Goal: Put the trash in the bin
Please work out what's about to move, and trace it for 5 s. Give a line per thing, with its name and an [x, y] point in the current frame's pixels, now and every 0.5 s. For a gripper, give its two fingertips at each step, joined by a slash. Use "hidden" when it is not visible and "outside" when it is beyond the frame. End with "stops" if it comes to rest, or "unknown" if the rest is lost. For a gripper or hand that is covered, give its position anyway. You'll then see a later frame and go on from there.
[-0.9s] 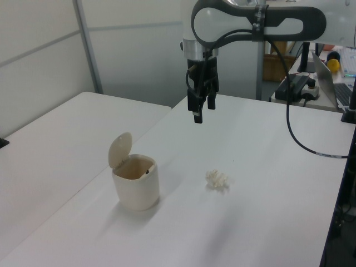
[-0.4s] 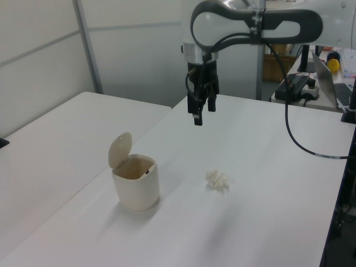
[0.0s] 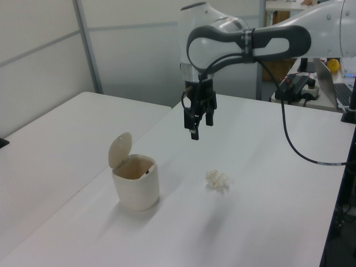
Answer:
crumpled white paper: [216, 180] [216, 180] [216, 180] [216, 180] [216, 180] [217, 180] [211, 156] [193, 136] [163, 148] [147, 156] hidden
gripper: [210, 126]/[196, 139] [212, 137]/[198, 150] [216, 151]/[203, 165] [222, 160]/[210, 176] [222, 170]/[210, 186] [220, 175]/[213, 185] [214, 159]/[210, 164] [194, 130]/[189, 134] [162, 145]/[156, 149] [145, 155]/[140, 158] [150, 149]/[132, 158]

